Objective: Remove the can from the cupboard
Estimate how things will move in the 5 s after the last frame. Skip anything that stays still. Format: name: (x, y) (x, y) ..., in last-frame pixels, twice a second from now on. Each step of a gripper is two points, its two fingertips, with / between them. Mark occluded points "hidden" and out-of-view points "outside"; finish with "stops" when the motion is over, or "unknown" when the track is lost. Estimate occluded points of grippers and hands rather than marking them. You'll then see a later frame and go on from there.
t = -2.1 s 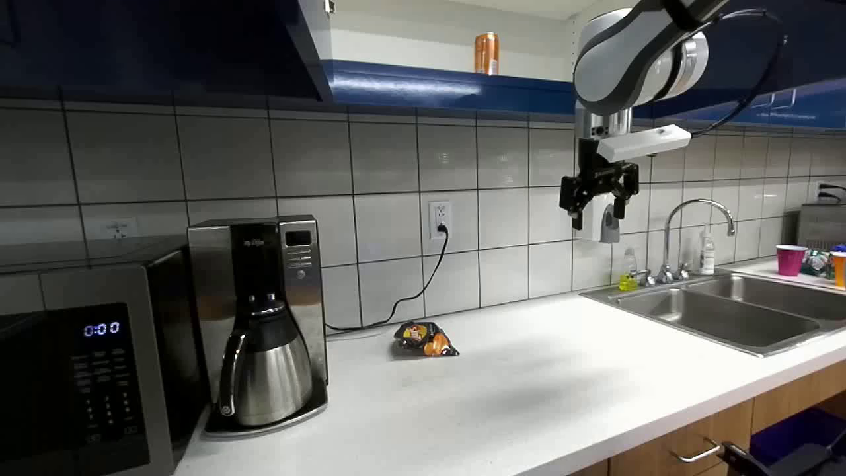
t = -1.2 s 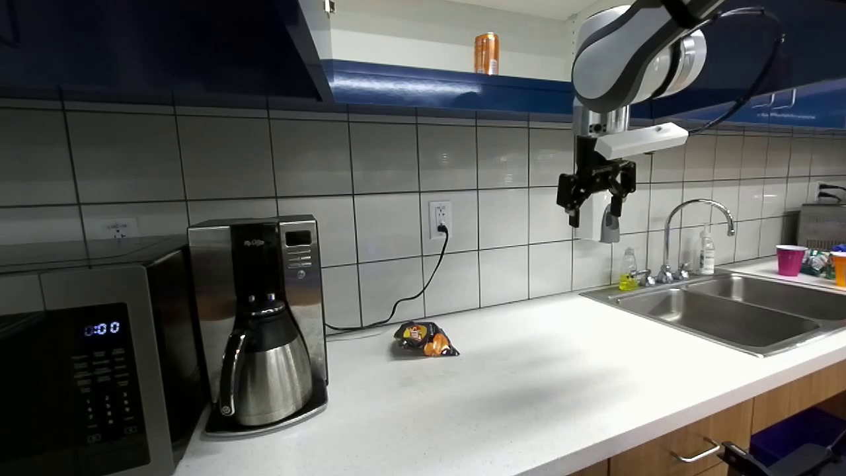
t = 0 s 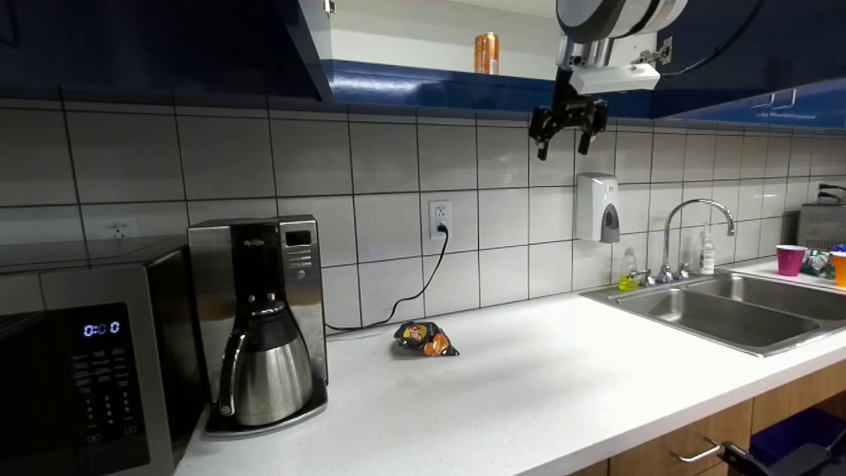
gripper: (580, 152)/(544, 159) (571, 120)/(534, 125) (569, 92)/(531, 95) (562, 70)/(523, 71) (551, 53)/(512, 53) (536, 51)/(497, 49) (526, 54)/(488, 52) (518, 56)/(481, 54) (512, 61)/(476, 59) (509, 64)/(473, 62) (506, 67)/(470, 64)

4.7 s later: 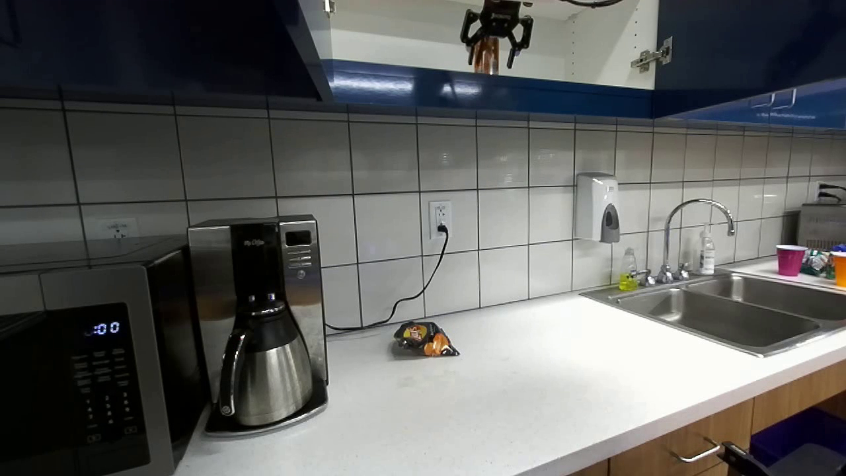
orange soda can: (486, 57) (486, 57) (485, 58) (485, 56) (487, 50) (490, 42) (497, 36) (510, 38) (523, 51) (536, 76) (549, 100)
gripper: (507, 66)/(472, 64) (502, 69)/(472, 68) (496, 71)/(473, 70) (496, 70)/(472, 69) (497, 62)/(473, 61) (500, 51)/(476, 49) (509, 43)/(484, 42) (521, 43)/(495, 42) (537, 54)/(510, 53) (553, 75)/(525, 75) (561, 110)/(534, 111)

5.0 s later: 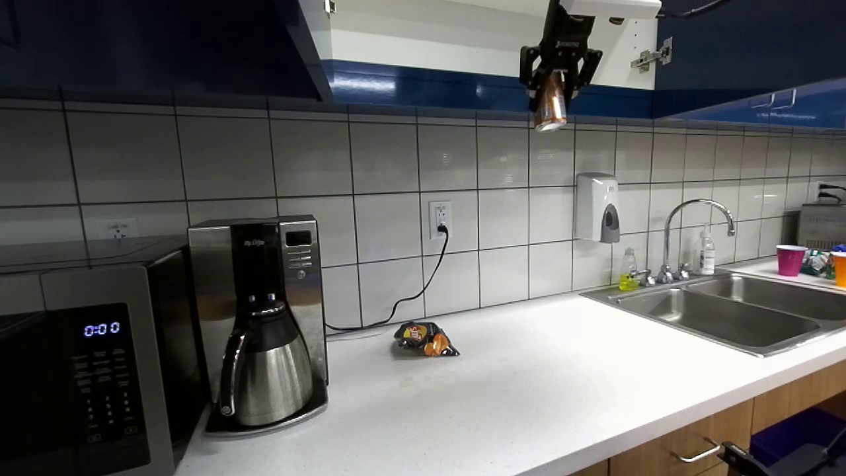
orange soda can: (549, 100) (549, 130) (549, 160) (540, 197) (535, 221) (534, 228) (535, 230) (538, 241) (536, 261) (529, 282) (521, 303)
gripper: (561, 110)/(534, 111) (564, 142)/(538, 144) (561, 169)/(535, 171) (550, 205)/(526, 208) (546, 231)/(522, 235) (544, 233)/(521, 236) (545, 234)/(521, 238) (547, 246)/(524, 250) (546, 265)/(523, 269) (539, 284)/(516, 289) (528, 306)/(507, 311)

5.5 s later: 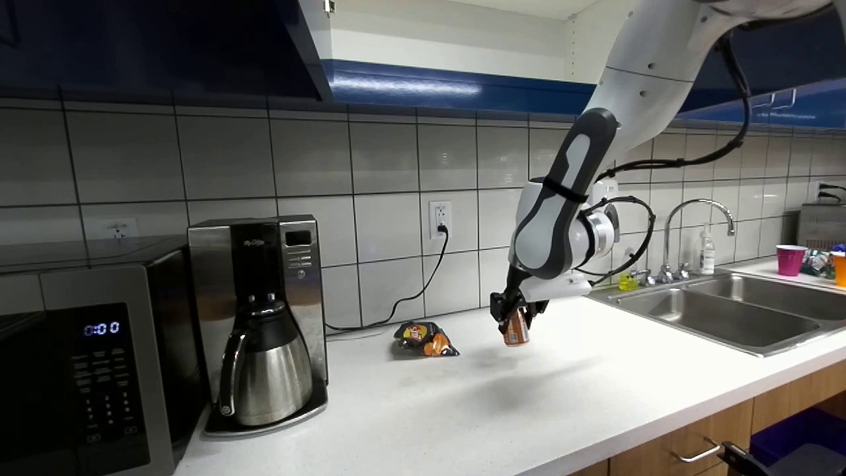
orange soda can: (514, 323) (508, 330) (503, 335) stops
gripper: (524, 326)/(503, 331) (516, 337)/(495, 342) (511, 344)/(490, 348) (509, 344)/(485, 348) (515, 340)/(483, 346) (521, 332)/(488, 339) (530, 322)/(498, 330) (544, 305)/(511, 314) (550, 295)/(517, 304) stops

